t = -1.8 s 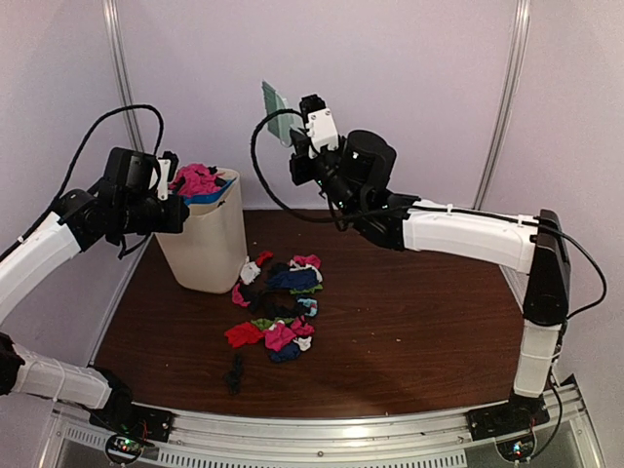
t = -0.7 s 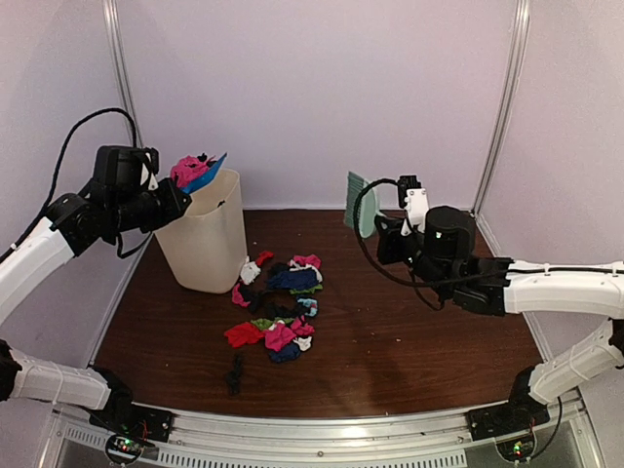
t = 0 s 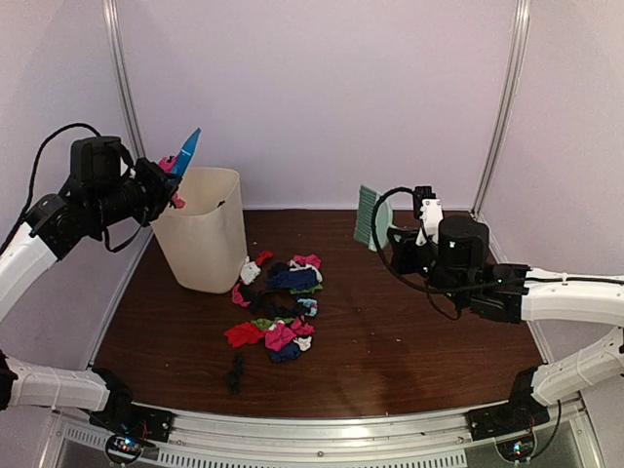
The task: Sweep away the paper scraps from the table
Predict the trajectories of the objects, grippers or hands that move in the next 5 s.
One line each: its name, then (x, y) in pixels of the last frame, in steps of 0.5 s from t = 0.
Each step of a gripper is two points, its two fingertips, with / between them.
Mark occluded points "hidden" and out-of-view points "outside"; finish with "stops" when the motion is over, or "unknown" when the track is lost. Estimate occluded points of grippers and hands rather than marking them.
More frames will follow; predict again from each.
blue dustpan: (182, 159) (202, 138) (208, 121) (229, 145) (243, 157) (253, 167) (261, 182) (264, 195) (278, 208) (273, 220) (270, 231)
mint green hand brush: (375, 220) (378, 224) (329, 248) (293, 305) (312, 311) (352, 296) (324, 325) (361, 309) (391, 282) (354, 244) (362, 269)
large pink scrap: (279, 336) (279, 336) (279, 336) (279, 337) (288, 335) (307, 329) (312, 327) (343, 309) (377, 299) stops
small pink scrap: (301, 328) (301, 328) (301, 328) hidden hidden (320, 312) hidden (343, 285) (350, 275) (350, 275) hidden
navy scrap: (285, 352) (285, 352) (285, 352) (285, 352) (296, 350) (316, 345) hidden hidden (384, 314) stops
small white scrap: (303, 342) (303, 342) (303, 342) (303, 343) (313, 340) (332, 333) hidden hidden (401, 310) stops
long black scrap: (289, 311) (289, 311) (289, 311) hidden hidden (291, 311) (292, 311) (306, 314) stops
robot's left gripper: (177, 185)/(180, 179) (198, 161)/(199, 155) (197, 150)/(200, 146) (213, 178)/(217, 177) (220, 186)/(224, 185) (230, 197)/(234, 196) (235, 211)/(240, 211) (241, 223)/(245, 223) (251, 234)/(256, 234) (247, 245)/(252, 246) (243, 255)/(248, 256)
robot's right gripper: (391, 232)/(392, 232) (395, 235)/(396, 234) (350, 255)/(351, 255) (305, 311)/(306, 311) (336, 320)/(337, 320) (380, 299)/(381, 299) (341, 325)/(341, 324) (379, 310)/(379, 309) (409, 285)/(410, 285) (366, 239)/(367, 239) (373, 271)/(374, 271)

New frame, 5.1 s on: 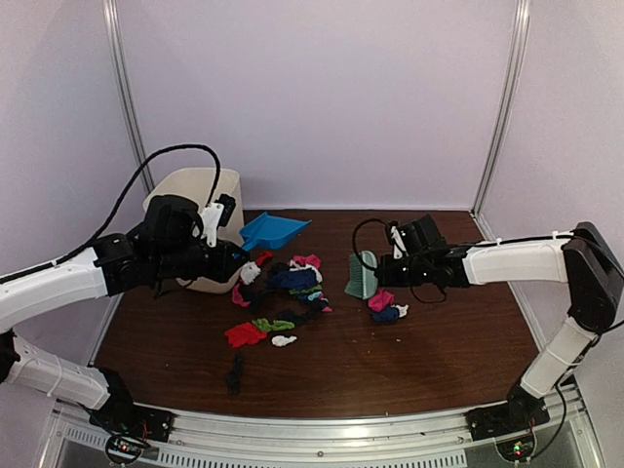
blue dustpan: (269, 233) (272, 239) (280, 251) (299, 291) (316, 321) (325, 322) (326, 320) (331, 320) (340, 323) (350, 327) (360, 330)
mint green hand brush: (365, 275) (399, 281) (416, 255) (430, 237) (415, 232) (375, 223) (396, 271) (429, 267) (435, 264) (437, 275) (436, 284)
large pink scrap: (381, 300) (404, 309) (409, 310) (409, 310) (409, 310) (409, 310) (410, 311) (415, 316) stops
small pink scrap: hidden (384, 279) (384, 279) (384, 279) (384, 279) (386, 280) (394, 284) (419, 292) stops
navy scrap: (385, 314) (412, 324) (417, 326) (417, 326) (417, 326) (417, 326) (418, 326) (421, 331) stops
small white scrap: (401, 310) (424, 315) (429, 316) (429, 316) (429, 316) (429, 316) (430, 317) (434, 321) stops
robot's left gripper: (243, 256)/(248, 257) (245, 262)/(249, 264) (252, 270)/(257, 271) (265, 309)/(269, 312) (284, 334)/(288, 338) (294, 333)/(298, 337) (296, 330)/(299, 334) (299, 330)/(302, 334) (310, 333)/(313, 337) (320, 337)/(323, 341) (332, 338)/(335, 342)
robot's right gripper: (378, 273)/(379, 273) (413, 284)/(414, 284) (430, 253)/(431, 253) (441, 238)/(442, 238) (440, 248)/(440, 247) (380, 221)/(381, 221) (409, 269)/(410, 269) (442, 269)/(443, 269) (456, 252)/(457, 252) (457, 266)/(458, 266) (440, 286)/(441, 286)

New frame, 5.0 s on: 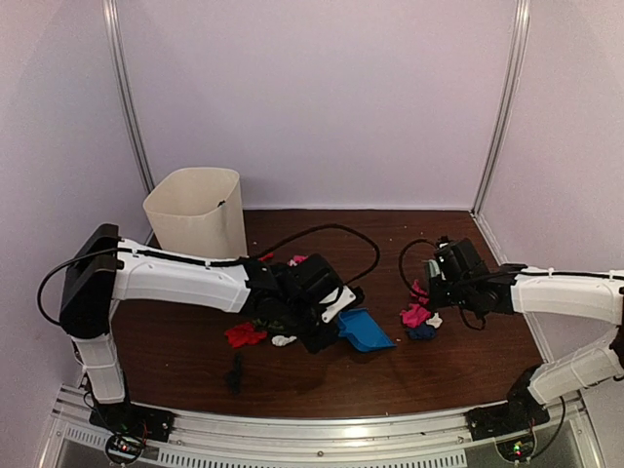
blue dustpan: (361, 330) (364, 331) (367, 332) (363, 333) (353, 331) (347, 327) (351, 329) (358, 336) (364, 342) stops
mint green hand brush: (436, 284) (412, 293) (388, 301) (383, 295) (384, 286) (367, 290) (382, 280) (427, 269) (453, 272) (428, 282) (399, 294)
large pink scrap: (415, 316) (411, 323) (406, 331) (404, 328) (397, 323) (394, 321) (394, 321) (394, 321) (394, 321) (393, 321) (389, 327)
small pink scrap: (419, 292) (396, 302) (373, 312) hidden (369, 308) (359, 318) (358, 328) (365, 336) (371, 340) stops
small white scrap: (434, 321) hidden hidden hidden (420, 319) stops
robot's left gripper: (332, 338)/(335, 342) (339, 338)/(342, 342) (338, 341)/(340, 345) (328, 350)/(331, 354) (317, 348)/(320, 352) (315, 342)/(318, 345) (317, 344)/(320, 348) (322, 350)/(325, 354) (326, 359)/(328, 363) (330, 353)/(333, 357) (328, 353)/(331, 357)
robot's right gripper: (440, 286)/(441, 286) (411, 294)/(412, 294) (400, 304)/(400, 304) (410, 289)/(411, 288) (410, 271)/(411, 271) (383, 291)/(384, 291) (397, 285)/(398, 285) (439, 271)/(440, 271) (472, 281)/(473, 281) (439, 284)/(440, 284) (415, 300)/(416, 300)

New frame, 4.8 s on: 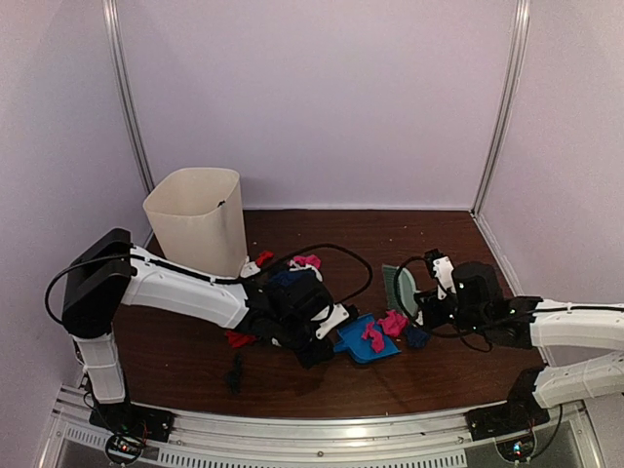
blue dustpan: (366, 339) (369, 338) (371, 339) (373, 342) (377, 343) (381, 341) (379, 339) (374, 336) (368, 330) (357, 301) (347, 272)
mint green hand brush: (403, 292) (391, 301) (413, 290) (445, 291) (437, 307) (421, 311) (407, 313) (400, 312) (393, 307) (384, 273) (375, 240)
large pink scrap: (392, 323) (383, 335) (383, 337) (386, 338) (390, 339) (386, 337) (380, 337) (378, 331) (375, 323) (364, 293) (353, 263)
small pink scrap: (372, 336) (364, 341) (364, 343) (366, 346) (370, 348) (371, 347) (369, 346) (366, 340) (362, 332) (353, 303) (343, 275)
navy scrap: (417, 335) (417, 335) (417, 335) (417, 335) (416, 335) (406, 338) (397, 338) (392, 333) (386, 326) (376, 294) (367, 262)
small white scrap: (420, 319) (420, 319) (420, 319) (420, 319) (420, 319) (400, 323) (386, 324) (372, 324) (358, 320) (346, 290) (333, 260)
robot's left gripper: (329, 353)/(331, 357) (331, 351)/(334, 355) (335, 351)/(337, 355) (336, 356)/(338, 360) (340, 357)/(342, 361) (343, 354)/(345, 358) (342, 354)/(345, 357) (338, 351)/(340, 355) (333, 341)/(336, 345) (326, 324)/(329, 328) (315, 288)/(319, 292)
robot's right gripper: (417, 296)/(418, 296) (408, 305)/(408, 305) (425, 293)/(426, 293) (459, 297)/(460, 297) (447, 311)/(448, 311) (431, 314)/(431, 314) (420, 316)/(421, 316) (412, 315)/(413, 315) (409, 313)/(410, 313) (406, 291)/(407, 291) (398, 247)/(399, 247)

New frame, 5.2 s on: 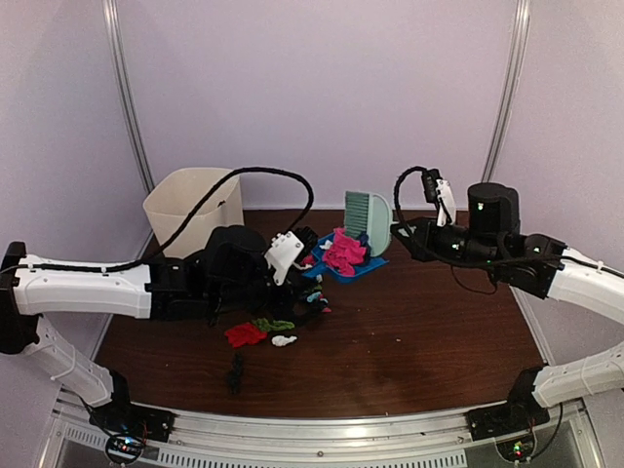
blue dustpan: (341, 257) (332, 243) (322, 229) (297, 208) (260, 181) (227, 170) (216, 176) (208, 179) (208, 174) (207, 169) (197, 169)
mint green hand brush: (371, 223) (380, 196) (389, 170) (408, 203) (409, 228) (408, 233) stops
large pink scrap: (347, 249) (334, 236) (322, 224) (298, 201) (260, 170) (224, 159) (208, 168) (195, 175) (194, 177) (195, 175) hidden
small pink scrap: (338, 260) (326, 248) (314, 236) (291, 213) (255, 181) (220, 168) (202, 175) (187, 181) (185, 182) hidden hidden
navy scrap: (362, 247) (352, 237) (342, 226) (319, 202) (280, 172) (243, 158) (223, 162) (207, 166) (204, 167) hidden hidden
small white scrap: (327, 245) (313, 232) (300, 219) (275, 200) (238, 178) (210, 168) hidden hidden hidden hidden hidden
robot's left gripper: (306, 277)/(310, 282) (292, 260)/(297, 263) (284, 257)/(289, 261) (268, 240)/(273, 243) (235, 207)/(241, 208) (206, 193)/(211, 193) (196, 203)/(200, 202) (194, 206)/(198, 203) (197, 200)/(200, 196) (204, 192)/(206, 187) (196, 190)/(196, 185)
robot's right gripper: (393, 229)/(394, 229) (390, 191)/(391, 191) (403, 175)/(404, 175) (423, 221)/(424, 221) (423, 233)/(424, 233) (420, 241)/(421, 241) stops

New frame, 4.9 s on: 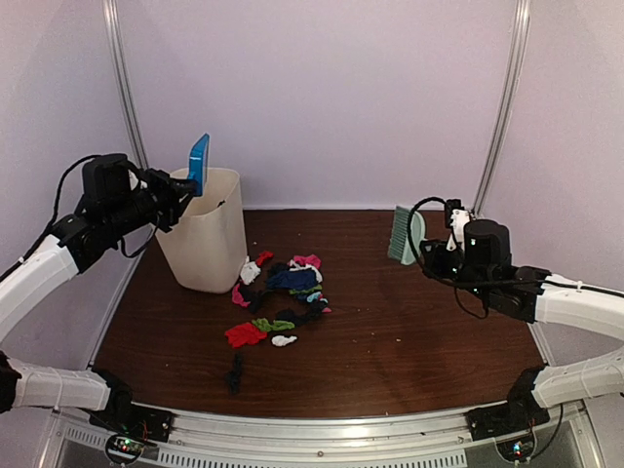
blue dustpan: (197, 169) (185, 161) (182, 148) (190, 147) (195, 151) (215, 151) (243, 150) (269, 167) (243, 179) (229, 178) (229, 182)
mint green hand brush: (409, 236) (391, 236) (336, 263) (324, 286) (358, 294) (382, 279) (394, 256) (384, 248) (334, 273) (280, 304) (299, 311)
light blue scrap: (315, 297) (315, 297) hidden hidden hidden hidden (388, 297) (388, 297) hidden hidden hidden
long black scrap: (306, 315) (306, 315) (306, 315) (316, 312) (351, 312) (373, 314) (384, 315) (384, 315) (384, 315) hidden hidden
small navy scrap: (302, 297) (302, 297) hidden (303, 294) (338, 293) (363, 295) (375, 299) (375, 299) (375, 299) hidden hidden
tiny pink scrap: (327, 309) (327, 309) (327, 309) hidden hidden hidden (403, 306) (403, 306) hidden hidden hidden
large red scrap: (245, 334) (245, 334) (245, 334) (245, 334) (245, 334) (245, 334) (245, 334) (245, 334) (245, 334) (245, 334) (256, 328)
robot's left gripper: (196, 189)/(196, 184) (189, 185)/(188, 180) (177, 173)/(179, 168) (186, 175)/(188, 172) (189, 181)/(192, 178) (198, 186)/(201, 183) (228, 181)/(231, 180) (252, 206)/(256, 207) (218, 215)/(222, 216) (205, 214)/(209, 215) (205, 218)/(210, 219)
robot's right gripper: (423, 244)/(424, 245) (413, 239)/(414, 240) (356, 261)/(357, 261) (336, 287)/(337, 287) (372, 295)/(373, 295) (413, 291)/(414, 292) (409, 260)/(410, 260) (414, 248)/(415, 248) (363, 276)/(364, 276) (299, 302)/(300, 302) (317, 310)/(318, 310)

